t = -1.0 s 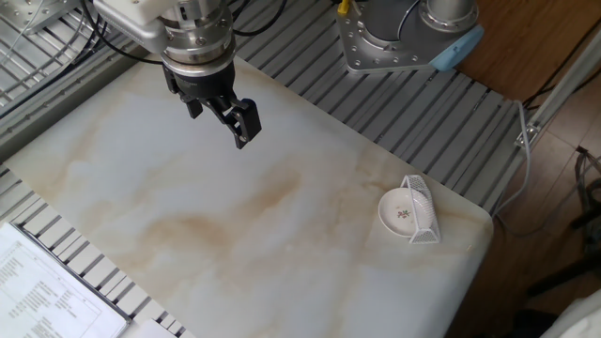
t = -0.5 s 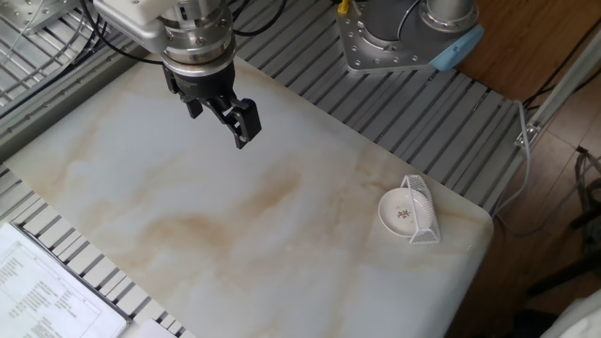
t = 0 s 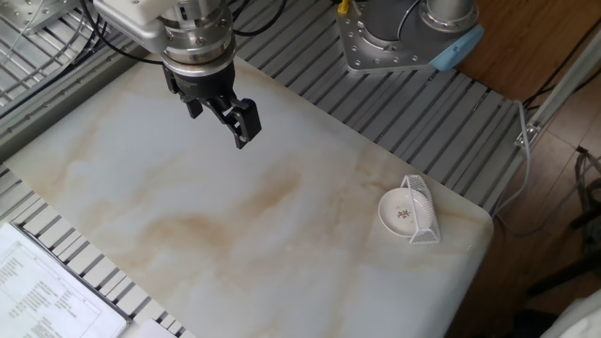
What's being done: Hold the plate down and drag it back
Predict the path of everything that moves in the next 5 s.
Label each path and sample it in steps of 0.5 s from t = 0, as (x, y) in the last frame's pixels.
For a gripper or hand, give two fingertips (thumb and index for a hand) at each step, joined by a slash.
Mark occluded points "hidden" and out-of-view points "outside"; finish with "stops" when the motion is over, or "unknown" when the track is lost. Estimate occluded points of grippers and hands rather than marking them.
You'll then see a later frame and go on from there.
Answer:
gripper: (241, 142)/(200, 115) (241, 142)/(200, 115) (241, 142)/(200, 115) (241, 142)/(200, 115) (218, 137)/(216, 136) (234, 144)/(226, 141) (260, 157)/(250, 153) (297, 168)/(279, 161) (313, 174)/(296, 169) (327, 184)/(312, 179) (351, 187)/(336, 182)

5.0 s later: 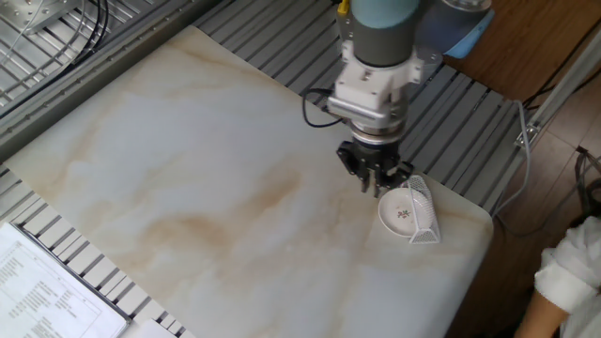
small white plate with flower pattern: (405, 212) (405, 212) (405, 212) (405, 212) (405, 212) (407, 213) (403, 216) (398, 214) (390, 209) (374, 204) (370, 203)
human hand: outside (485, 335)/(475, 331) (455, 275)/(444, 269) (395, 165)/(385, 160) (396, 183)/(388, 180) (396, 190)/(388, 187) (394, 193)/(385, 190) (388, 193)/(380, 190) (380, 195)/(372, 189) (371, 183)/(364, 180) (387, 161)/(381, 156)
gripper: (381, 194)/(368, 189) (393, 203)/(374, 195) (396, 209)/(377, 202) (397, 211)/(379, 204) (395, 214)/(379, 207) (392, 213)/(381, 208) (383, 209)/(382, 209) (377, 204)/(377, 204) (369, 198)/(368, 198) (364, 192)/(363, 192) (360, 190)/(360, 190)

